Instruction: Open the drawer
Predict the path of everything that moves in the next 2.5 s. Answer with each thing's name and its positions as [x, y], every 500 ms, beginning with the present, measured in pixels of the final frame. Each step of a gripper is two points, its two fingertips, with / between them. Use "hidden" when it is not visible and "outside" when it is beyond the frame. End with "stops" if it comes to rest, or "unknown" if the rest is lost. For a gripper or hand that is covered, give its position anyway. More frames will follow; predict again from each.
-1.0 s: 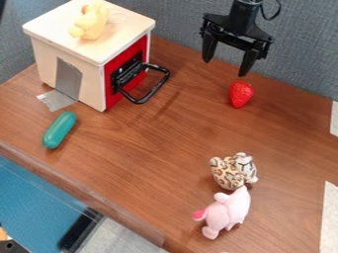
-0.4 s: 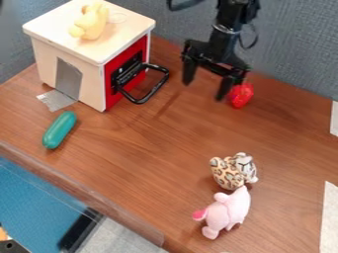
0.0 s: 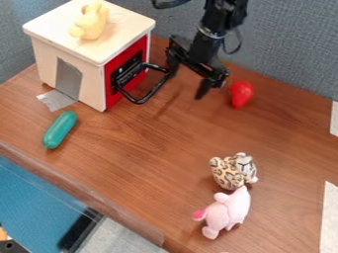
red-fronted wooden drawer: [99, 61] [99, 61] [99, 61] [104, 63] [125, 72] [157, 87]
black robot gripper: [171, 78]/[197, 99] [162, 84]/[182, 100] [154, 90]/[167, 101] [152, 97]/[160, 104] [175, 107]/[183, 115] [209, 124]/[218, 132]

